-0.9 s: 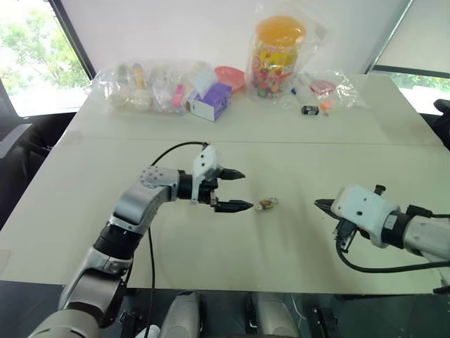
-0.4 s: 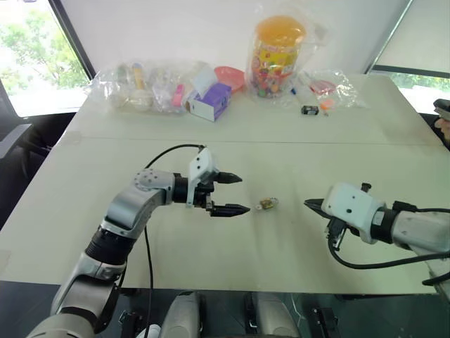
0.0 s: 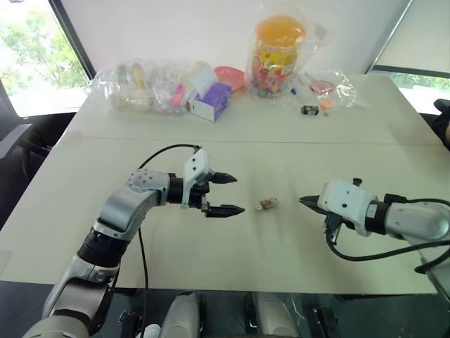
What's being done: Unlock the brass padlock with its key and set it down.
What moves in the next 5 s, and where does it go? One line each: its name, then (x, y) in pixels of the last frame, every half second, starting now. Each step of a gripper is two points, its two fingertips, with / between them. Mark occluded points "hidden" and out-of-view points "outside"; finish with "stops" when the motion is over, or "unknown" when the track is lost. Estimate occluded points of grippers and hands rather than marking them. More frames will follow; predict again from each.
brass padlock: (269, 203) (269, 203) (269, 203) (266, 201) (273, 170) (271, 165) (268, 162) (271, 160) (269, 161) stops
small silver key: (259, 207) (259, 207) (259, 207) (256, 204) (261, 173) (258, 167) (256, 165) (258, 162) (256, 164) (256, 166) hidden
left gripper: (237, 180)/(245, 210) (233, 181)/(241, 211) (232, 179)/(240, 209) (231, 180)/(240, 210) (240, 170)/(250, 195) (246, 161)/(255, 181) (252, 165)/(255, 171) (255, 164)/(260, 177) (256, 165)/(258, 169) (256, 166)/(257, 168) (255, 160)/(260, 167)
right gripper: (300, 198)/(299, 201) (283, 182)/(281, 206) (268, 184)/(266, 211) (261, 193)/(261, 208) (268, 163)/(265, 177) (265, 157)/(263, 171) (263, 154)/(260, 169) (266, 152)/(263, 167) (264, 153)/(261, 168) (263, 155)/(261, 170) (262, 156)/(259, 172)

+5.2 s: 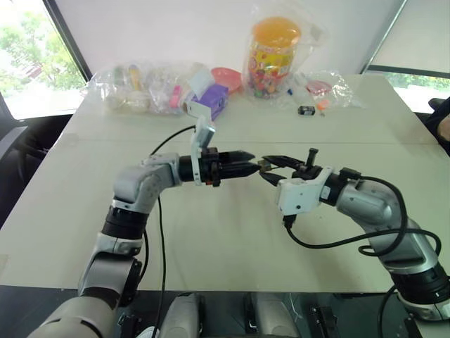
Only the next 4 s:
brass padlock: (268, 165) (268, 166) (268, 166) (268, 167) (265, 172) (260, 175) (262, 177) (262, 180) (272, 182)
left gripper: (255, 156)/(262, 167) (255, 159)/(266, 167) (260, 160)/(271, 166) (264, 162)/(270, 165) (260, 166)/(265, 169) (257, 168)/(261, 172) (259, 169)/(264, 173) (260, 169)/(265, 173) (271, 174)/(275, 177)
right gripper: (262, 157)/(259, 173) (262, 157)/(259, 173) (262, 157)/(260, 173) (262, 155)/(259, 175) (264, 146)/(259, 179) (273, 165)/(271, 172) (266, 174)/(265, 177) (275, 182)/(274, 185) (291, 198)/(290, 201)

